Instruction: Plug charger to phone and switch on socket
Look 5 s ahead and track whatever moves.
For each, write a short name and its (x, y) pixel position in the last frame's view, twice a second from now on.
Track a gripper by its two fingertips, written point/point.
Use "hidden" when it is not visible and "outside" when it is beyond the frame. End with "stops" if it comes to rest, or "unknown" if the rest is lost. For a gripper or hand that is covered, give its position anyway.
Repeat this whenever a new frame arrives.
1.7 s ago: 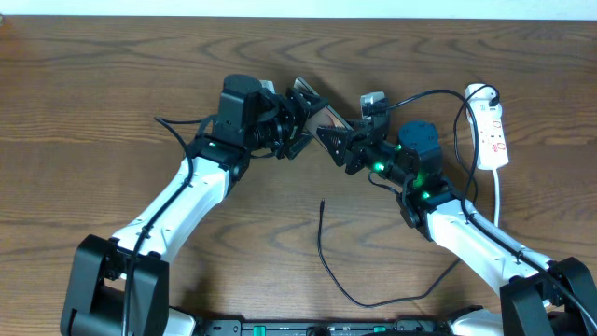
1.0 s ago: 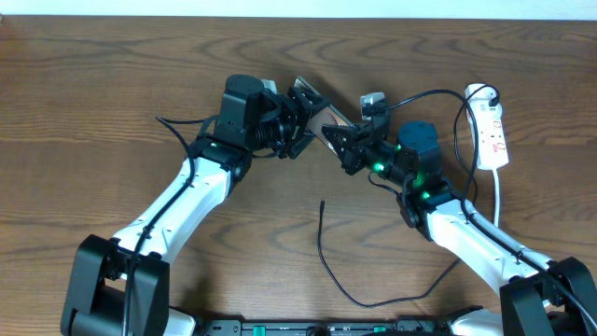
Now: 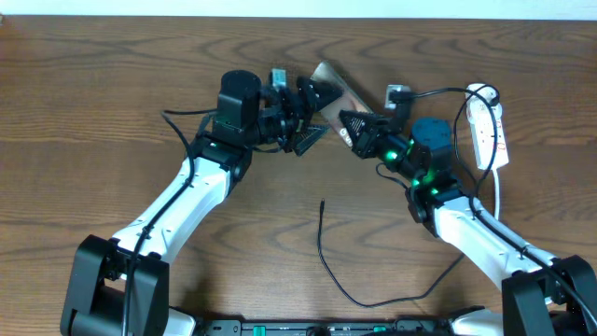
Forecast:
Galaxy smartphone: (342, 105) (346, 95) (324, 104) (305, 115) (303, 114) (302, 114) (302, 113) (299, 111) (288, 105) (258, 110) (228, 114)
robot's left gripper: (327, 126)/(341, 93) (321, 123)/(333, 89) (306, 114)/(316, 80) (301, 104)/(308, 81) (300, 100)/(305, 82) (300, 97)/(303, 86) (300, 95)/(300, 93) (299, 93)/(299, 91) (282, 87)/(282, 85) (218, 85)/(218, 84) (213, 94)/(213, 94)
robot's right gripper: (342, 114)/(342, 114) (355, 105)/(355, 106) (327, 109)/(327, 109) (311, 119)/(311, 119) (304, 122)/(304, 123) (305, 120)/(305, 121) (305, 120)/(305, 121) (305, 110)/(299, 135) (306, 103)/(298, 140) (307, 103)/(313, 119) (292, 145)/(324, 154)

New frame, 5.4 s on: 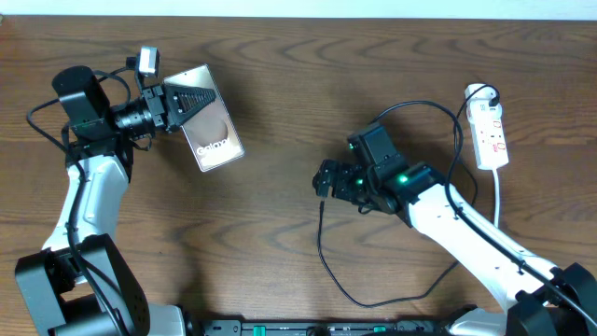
black charger cable: (448, 271) (448, 271) (448, 271) (448, 271) (448, 271) (448, 271) (448, 271) (448, 271) (446, 269) (432, 257) (425, 252)
robot's right gripper: (315, 182)/(354, 193) (301, 203)/(342, 211) (310, 219)/(347, 229) (307, 218)/(343, 226) (308, 216)/(333, 221) (313, 214)/(329, 218) (318, 214)/(326, 215) (322, 214)/(324, 214) (314, 208)/(314, 208) (287, 175)/(287, 175) (279, 170)/(279, 170)

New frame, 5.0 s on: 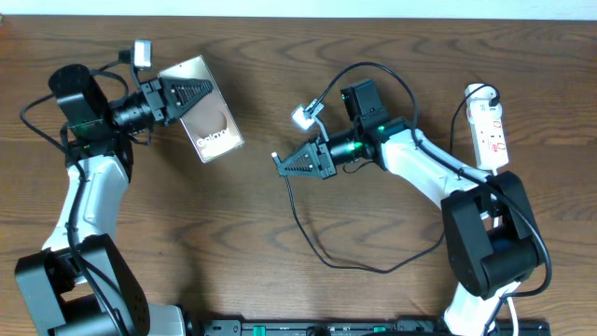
Galaxy smartphone: (201, 109) (200, 105) (199, 101) (198, 98) (198, 96) (201, 97) stops
black charger cable: (425, 252) (414, 247) (406, 243) (399, 242) (393, 240) (392, 236) stops
robot's left gripper: (210, 85)/(210, 85) (208, 81)/(208, 80) (206, 77)/(206, 76) (206, 74)/(206, 74) (204, 72)/(205, 71) (210, 72)/(210, 72) stops
robot's right gripper: (279, 170)/(279, 170) (260, 179)/(260, 179) (255, 169)/(255, 169) (245, 179)/(245, 179) (240, 169)/(240, 169) (237, 161)/(237, 161) stops

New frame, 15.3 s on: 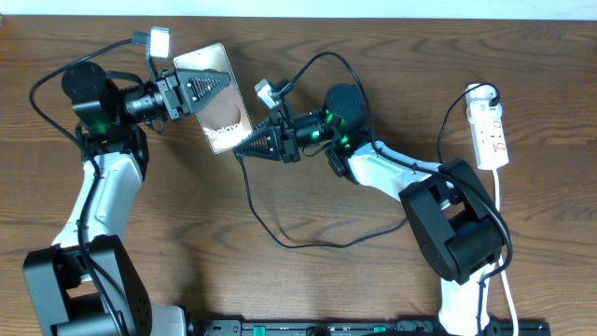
Galaxy smartphone: (215, 99) (212, 104) (193, 104) (179, 110) (186, 122) (195, 140) (203, 155) (205, 170) (206, 180) stops
black charger cable: (391, 231) (389, 229) (383, 227) (377, 226) (382, 232) (391, 239) (400, 245) (404, 248) stops
robot's left gripper: (229, 78)/(229, 79) (232, 84)/(232, 85) (197, 81)/(197, 81) (186, 82)/(187, 82) (195, 103)/(195, 103) (203, 124)/(203, 124) (207, 135)/(207, 134) (207, 153)/(207, 152) (203, 165)/(204, 164) stops
robot's right gripper: (237, 148)/(237, 146) (240, 148)/(237, 128) (251, 137)/(249, 117) (279, 110)/(294, 113) (304, 112)/(335, 114) (314, 114)/(351, 113) stops

